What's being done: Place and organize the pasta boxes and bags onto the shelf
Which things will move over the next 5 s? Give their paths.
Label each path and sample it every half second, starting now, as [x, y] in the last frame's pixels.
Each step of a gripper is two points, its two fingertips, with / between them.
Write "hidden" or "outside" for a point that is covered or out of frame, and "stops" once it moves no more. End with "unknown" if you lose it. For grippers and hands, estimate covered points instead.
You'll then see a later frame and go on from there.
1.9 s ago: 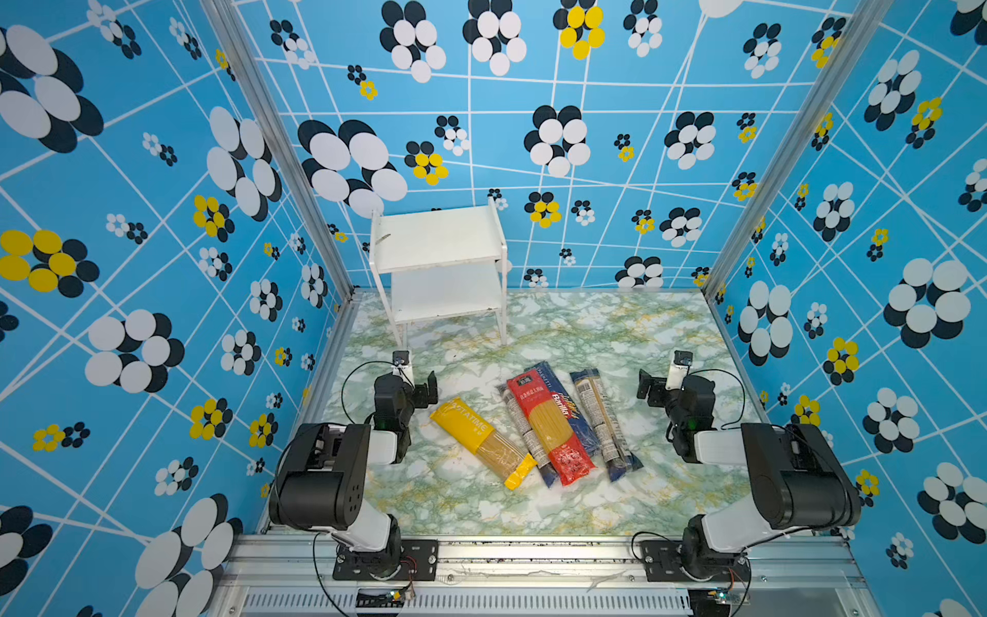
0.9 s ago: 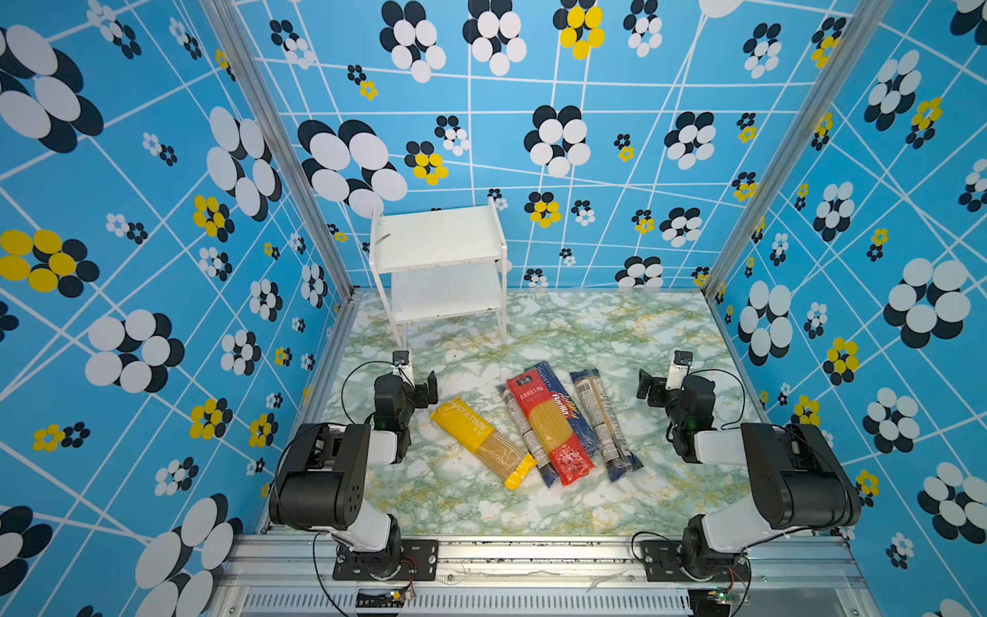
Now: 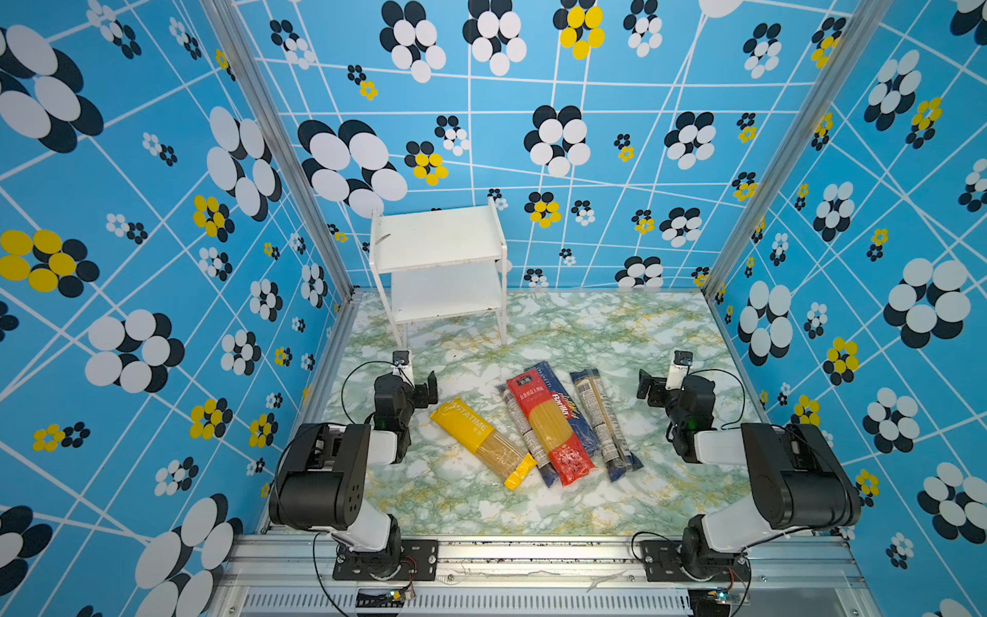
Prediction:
yellow spaghetti bag: [483, 443] [483, 443] [483, 443] [483, 443] [483, 443] [483, 443] [483, 443] [483, 443] [483, 444] [472, 428] [466, 396]
robot's left gripper: [395, 370]/[431, 371] [395, 370]/[431, 371] [397, 368]/[433, 370] [401, 362]/[438, 365] [416, 362]/[453, 366] [430, 380]/[464, 377] [421, 387]/[451, 374] [418, 396]/[445, 380] [412, 400]/[438, 382] [410, 405]/[436, 387] [409, 409]/[435, 390]
robot's right gripper: [641, 371]/[677, 374] [639, 372]/[673, 373] [637, 373]/[669, 373] [637, 358]/[670, 358] [604, 362]/[634, 354] [542, 413]/[558, 383] [509, 448]/[519, 416] [483, 449]/[495, 419] [475, 449]/[486, 424] [464, 429]/[468, 421] [464, 386]/[470, 384]

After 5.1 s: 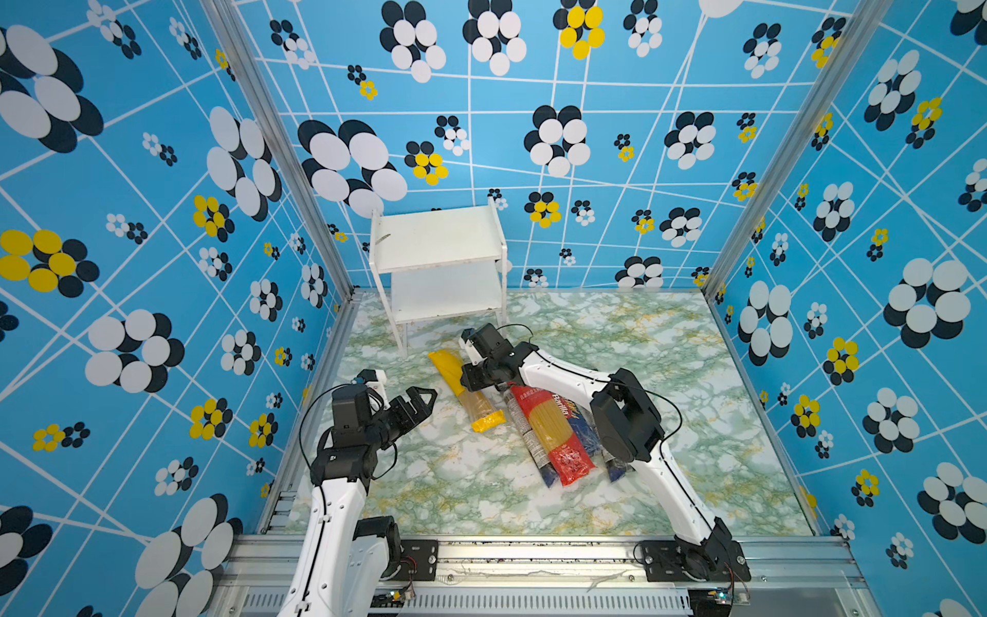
robot's left gripper: [410, 410]/[436, 392] [410, 418]/[435, 398] [432, 420]/[463, 404] [442, 417]/[474, 400] [444, 424]/[476, 407] [450, 417]/[482, 402] [449, 420]/[483, 406] [444, 425]/[477, 414] [444, 425]/[476, 418] [451, 423]/[472, 418] [452, 422]/[471, 418]
robot's right gripper: [461, 382]/[466, 380] [451, 380]/[467, 379] [472, 381]/[492, 373] [520, 387]/[543, 376] [537, 400]/[559, 386] stops

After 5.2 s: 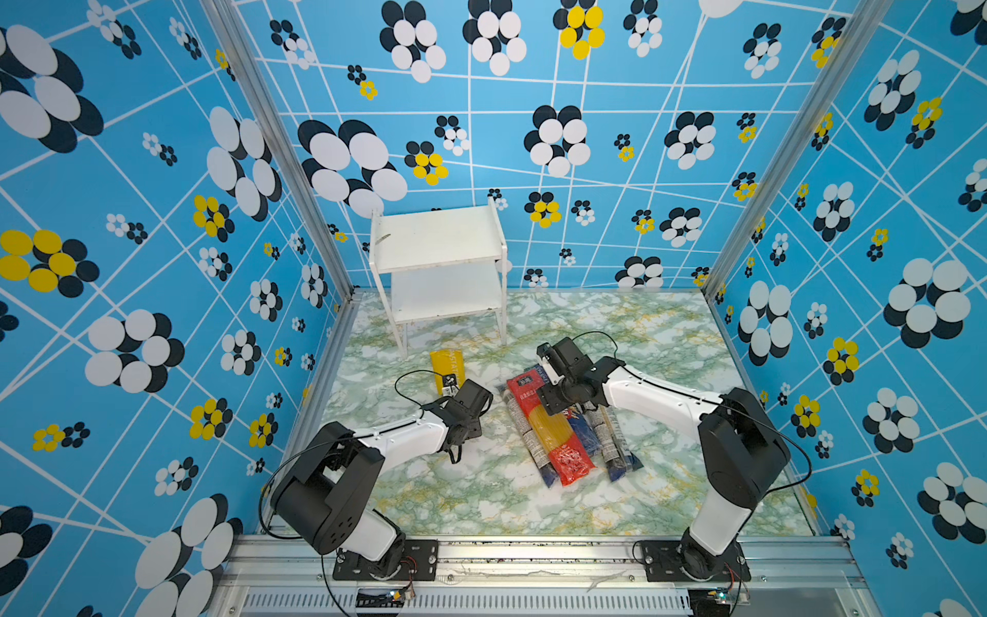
yellow spaghetti bag: [453, 392] [454, 400] [462, 397] [475, 384] [487, 355] [472, 296] [439, 243] [421, 232] [403, 220] [401, 225] [402, 230]
robot's left gripper: [453, 424]/[471, 420] [450, 422]/[468, 419] [460, 417]/[476, 414] [466, 413]/[482, 411] [470, 386]/[485, 385] [458, 333]/[475, 333] [419, 273]/[440, 271] [393, 244]/[412, 240] [387, 243]/[406, 239] [393, 249]/[411, 246] [394, 250]/[411, 247]

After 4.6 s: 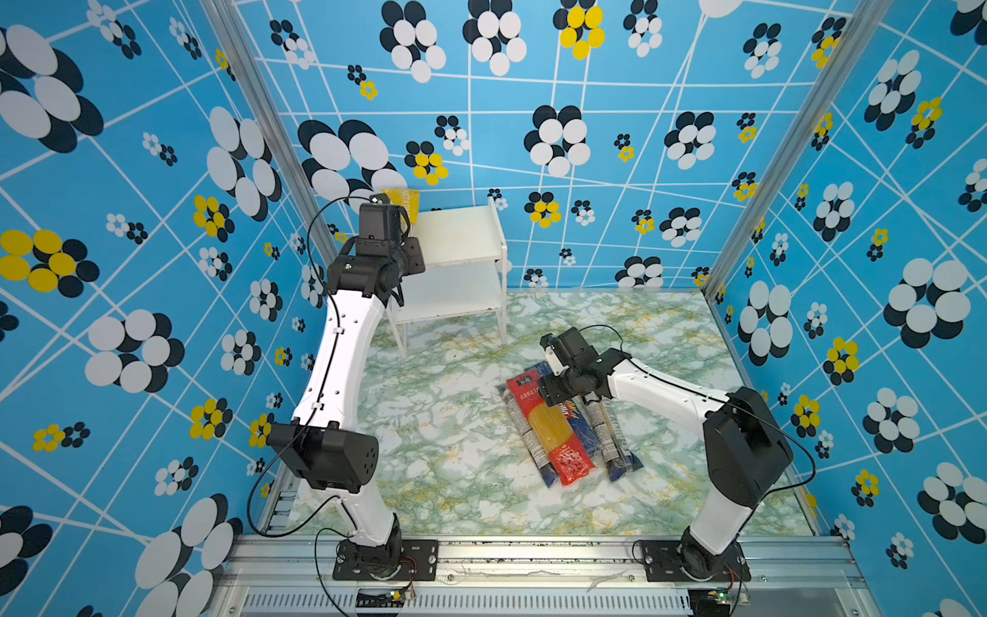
red spaghetti bag: [551, 426] [551, 426] [551, 426] [551, 426] [551, 426] [546, 427] [523, 435] [501, 443] [492, 446] stops
robot's left gripper: [394, 251]/[412, 248] [393, 249]/[410, 246] [392, 253]/[409, 250] [376, 236]/[407, 229] [358, 239]/[407, 228] [395, 304]/[440, 296] [419, 372]/[458, 363] [425, 394]/[462, 383] [428, 403]/[464, 392] [427, 407]/[464, 395] [421, 412]/[456, 398]
robot's right gripper: [540, 393]/[563, 382] [541, 393]/[564, 382] [541, 393]/[564, 383] [541, 394]/[565, 383] [542, 390]/[566, 379] [552, 394]/[576, 380] [568, 415]/[593, 401] [519, 426]/[542, 411] [510, 434]/[530, 418] [485, 453]/[506, 437] [479, 445]/[499, 433]

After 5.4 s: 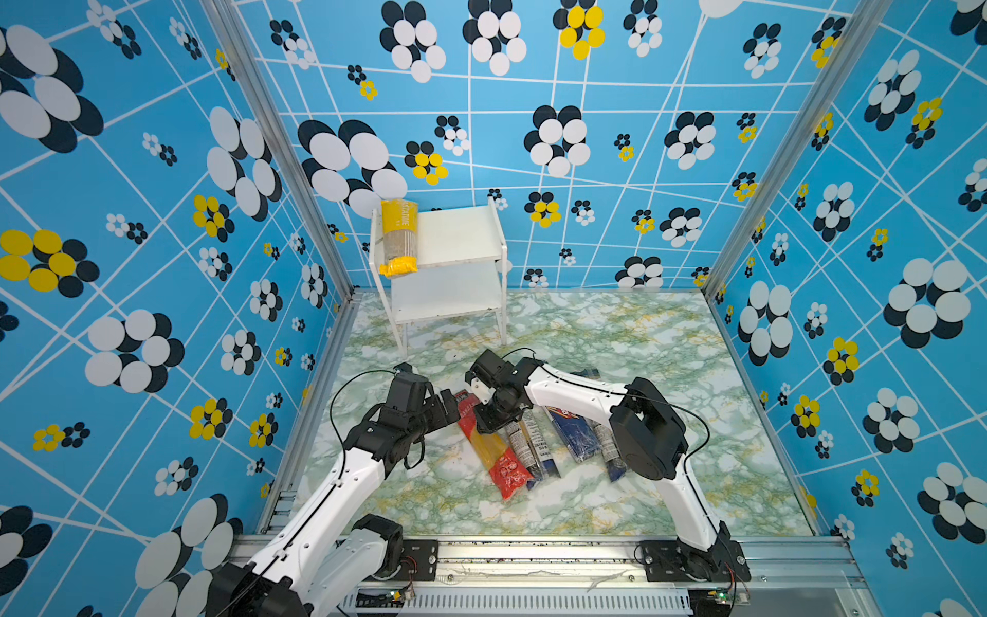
red spaghetti bag: [489, 443] [473, 418] [466, 400] stops
robot's left gripper: [420, 413]/[456, 399] [418, 416]/[454, 401] [421, 420]/[455, 405] [437, 424]/[471, 413] [449, 425]/[485, 416] [452, 425]/[488, 415] [453, 428]/[488, 419] [458, 426]/[484, 420] [465, 422]/[477, 420] stops
robot's right gripper: [479, 431]/[486, 427] [468, 405]/[473, 405] [461, 383]/[475, 385] [483, 391]/[502, 389] [514, 389]/[535, 385] [521, 390]/[544, 385] stops

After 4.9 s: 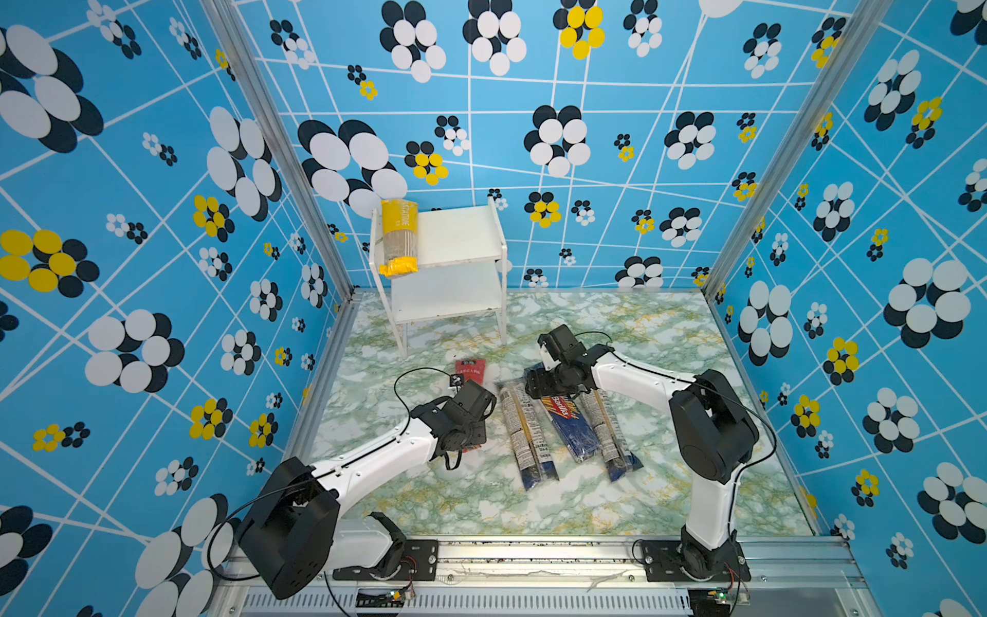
red spaghetti bag: [466, 406] [467, 397] [472, 390] [471, 367] [473, 338] [460, 280] [440, 213] [437, 193] [433, 207] stops
robot's left gripper: [465, 426]/[475, 425] [466, 416]/[475, 414] [469, 413]/[478, 411] [469, 397]/[476, 394] [470, 375]/[475, 372] [462, 325]/[468, 322] [444, 258]/[453, 255] [442, 234]/[452, 231] [437, 245]/[446, 241] stops

